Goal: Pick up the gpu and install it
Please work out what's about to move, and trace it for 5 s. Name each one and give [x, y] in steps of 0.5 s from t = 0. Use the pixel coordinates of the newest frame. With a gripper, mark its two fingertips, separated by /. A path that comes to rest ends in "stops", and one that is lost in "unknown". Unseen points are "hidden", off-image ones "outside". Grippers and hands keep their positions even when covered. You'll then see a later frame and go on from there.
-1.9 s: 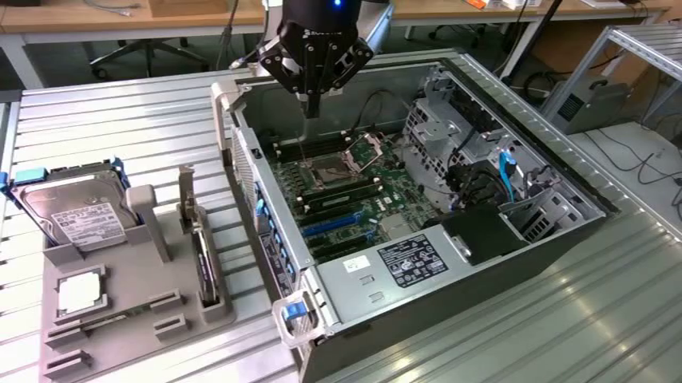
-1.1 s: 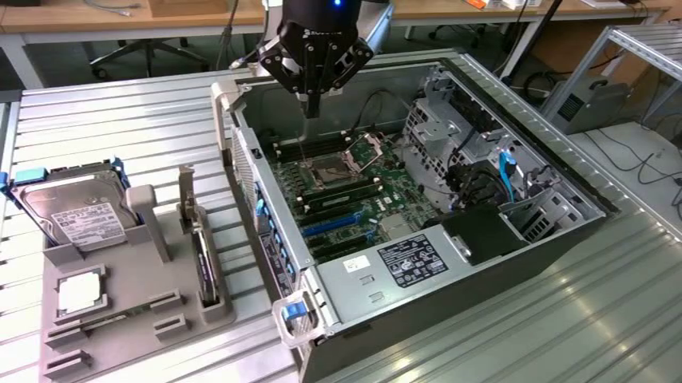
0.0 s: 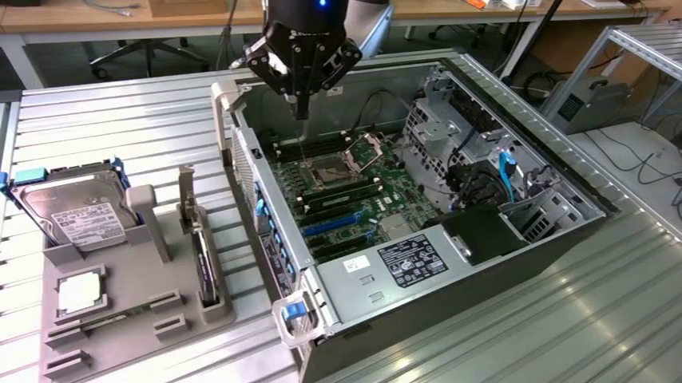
gripper: [302, 114]/[302, 114] [295, 115]/[295, 115] [287, 116]/[287, 116] [280, 117]/[280, 117] [272, 119]/[271, 119] [260, 121]/[259, 121] [254, 122]/[254, 122] [247, 123]/[246, 123] stops

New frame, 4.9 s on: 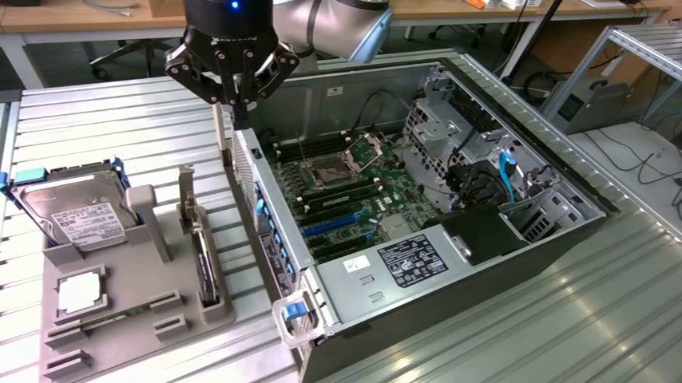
gripper: [242, 124]/[242, 124] [241, 124]/[241, 124] [238, 124]/[237, 124] [230, 126]/[229, 126] [219, 128]/[218, 128] [208, 129]/[207, 129] [198, 131]/[198, 131] [188, 133]/[187, 133] [179, 134]/[179, 134] stops

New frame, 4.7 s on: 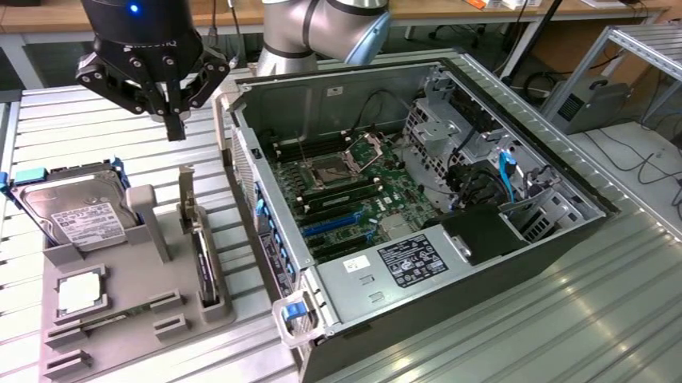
gripper: [179, 134]/[178, 134] [179, 134]/[178, 134] [179, 136]/[179, 137] [180, 140]/[180, 140] [182, 145]/[181, 145] [183, 150]/[182, 150] [184, 155]/[184, 155] [186, 162]/[185, 162] [188, 169]/[187, 169] [190, 179]/[190, 180] [191, 182]/[191, 182]

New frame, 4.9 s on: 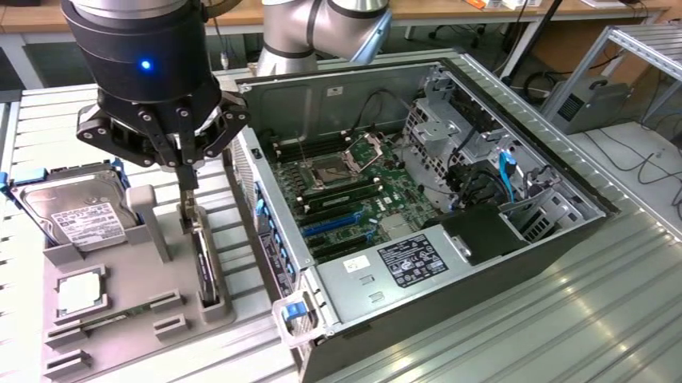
gripper: [191, 182]/[191, 182] [186, 183]/[185, 184] [180, 185]/[180, 185] [179, 185]/[179, 185] [179, 185]/[179, 185] [180, 185]/[178, 185] [188, 184]/[170, 187] [197, 181]/[161, 188] [197, 183]/[161, 190] [198, 189]/[164, 196] [200, 195]/[166, 202]

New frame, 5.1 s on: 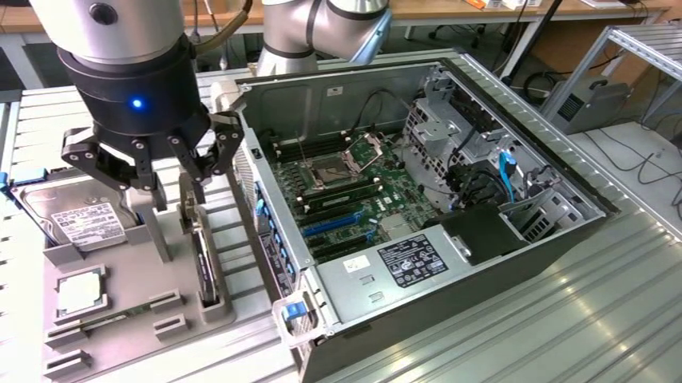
gripper: [200, 196]/[166, 203] [202, 202]/[168, 208] [203, 208]/[171, 214] [205, 214]/[173, 221] [206, 219]/[175, 226] [206, 219]/[175, 226] [209, 219]/[172, 226] [212, 217]/[168, 227] [213, 221]/[170, 230] [214, 225]/[171, 234] [215, 230]/[174, 239]

